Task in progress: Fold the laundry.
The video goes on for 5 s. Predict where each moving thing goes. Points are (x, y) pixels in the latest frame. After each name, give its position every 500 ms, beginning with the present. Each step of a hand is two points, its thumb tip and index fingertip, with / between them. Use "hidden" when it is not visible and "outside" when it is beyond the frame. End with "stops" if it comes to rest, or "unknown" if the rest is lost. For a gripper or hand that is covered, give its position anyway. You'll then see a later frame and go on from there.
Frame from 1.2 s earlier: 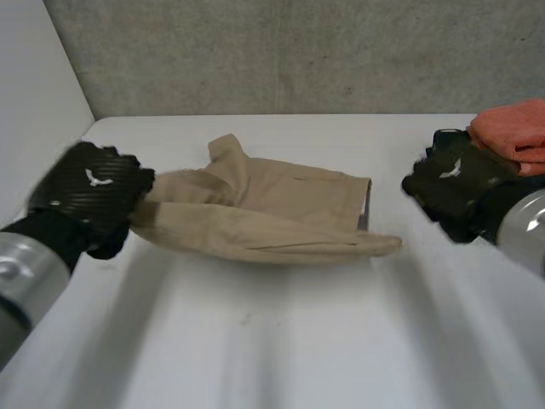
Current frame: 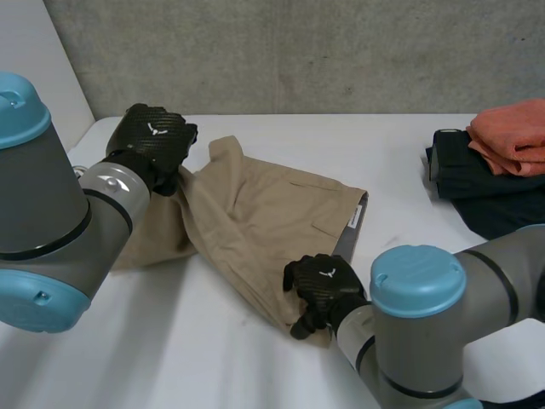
tan shorts: (254, 230) (268, 243) (279, 235) (277, 146) (279, 233) (284, 282) (284, 287) (283, 287) (279, 284) stops
left robot hand: (177, 179)/(191, 145) (187, 221)/(200, 186) (194, 237)/(207, 200) (193, 149)/(205, 110) (202, 314)/(219, 284) (202, 330)/(227, 300) (201, 282)/(221, 255) (197, 242)/(210, 217) (179, 244)/(193, 211) (188, 313)/(210, 271) (193, 328)/(214, 290)
right robot hand: (295, 334)/(287, 285) (356, 290)/(336, 251) (401, 233)/(374, 201) (386, 128)/(373, 92) (398, 254)/(380, 224) (401, 294)/(383, 273) (399, 301)/(381, 280) (398, 307)/(377, 284) (397, 307)/(374, 281) (398, 299)/(376, 276) (404, 288)/(381, 270)

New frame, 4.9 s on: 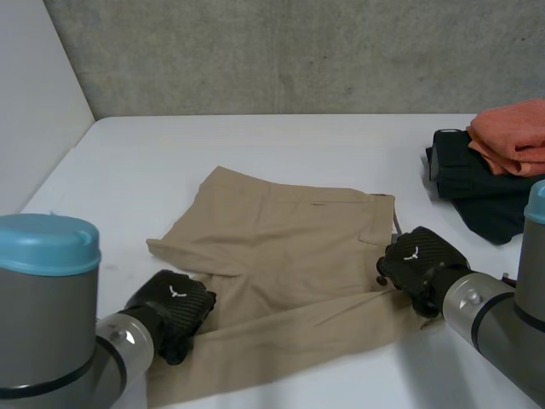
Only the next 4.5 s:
tan shorts: (278, 285) (284, 267) (289, 244) (297, 228) (306, 238) (288, 242) (289, 259) (294, 248) (325, 190) (356, 133)
left robot hand: (191, 343)/(211, 305) (204, 264)/(224, 228) (212, 219)/(233, 162) (218, 184)/(240, 108) (211, 187)/(230, 101) (205, 191)/(221, 99) (255, 228)/(274, 150) (241, 246)/(264, 168) (262, 202)/(302, 107) (283, 158)/(340, 46)
right robot hand: (404, 295)/(381, 278) (405, 260)/(381, 239) (398, 260)/(373, 220) (404, 254)/(380, 204) (404, 225)/(391, 204) (260, 216)/(246, 212) (338, 236)/(310, 163) (370, 238)/(336, 175) (378, 180)/(354, 130) (387, 122)/(372, 84)

